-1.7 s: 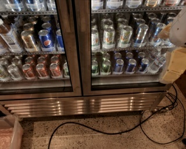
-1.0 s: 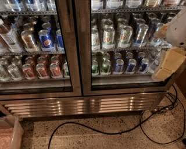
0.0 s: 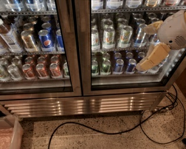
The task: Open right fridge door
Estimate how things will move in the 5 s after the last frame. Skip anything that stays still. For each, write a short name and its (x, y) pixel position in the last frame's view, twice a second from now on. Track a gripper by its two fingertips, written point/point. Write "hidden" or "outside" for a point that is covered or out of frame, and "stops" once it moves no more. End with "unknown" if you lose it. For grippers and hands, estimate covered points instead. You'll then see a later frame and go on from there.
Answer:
robot gripper: (144, 30)/(137, 68) (143, 30)/(135, 68) (138, 28)/(130, 65) (132, 24)/(123, 60) (126, 20)/(116, 55) (117, 20)/(109, 50) (108, 20)/(102, 46) (101, 19)/(97, 41) (98, 15)/(94, 38) (94, 12)/(92, 35) (90, 8)/(88, 31)

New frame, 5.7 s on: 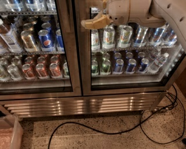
robot gripper: (85, 3)/(82, 23) (78, 5)/(77, 25) (75, 6)/(75, 23) (75, 7)/(75, 19) (74, 8)/(74, 15) (74, 8)/(74, 13) (74, 8)/(74, 11) stops

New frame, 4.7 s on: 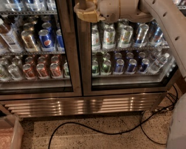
robot gripper: (75, 7)/(75, 10) (75, 7)/(75, 10) (75, 7)/(75, 9) (75, 6)/(75, 9) (75, 6)/(75, 9) (73, 4)/(73, 7) (73, 2)/(72, 4) (72, 2)/(72, 4) (72, 1)/(72, 4) stops

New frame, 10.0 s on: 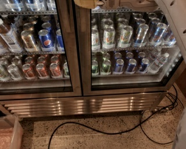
robot gripper: (74, 0)/(74, 0) (74, 0)/(73, 0) (73, 0)/(73, 0) (73, 0)/(72, 0) (74, 0)/(72, 2) (76, 0)/(70, 6) (85, 0)/(74, 19) (85, 0)/(73, 19) (86, 0)/(73, 20) (86, 0)/(74, 20) (86, 0)/(74, 21)

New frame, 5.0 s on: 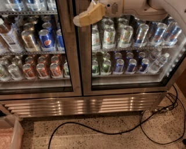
robot gripper: (86, 0)/(74, 21) (88, 2)/(77, 24) (89, 4)/(79, 27) (90, 5)/(80, 29) (88, 5)/(78, 28) (87, 5)/(77, 27) (86, 5)/(74, 25) (84, 6)/(73, 24) (77, 8)/(70, 21) (76, 9)/(72, 16) (74, 11)/(71, 14)

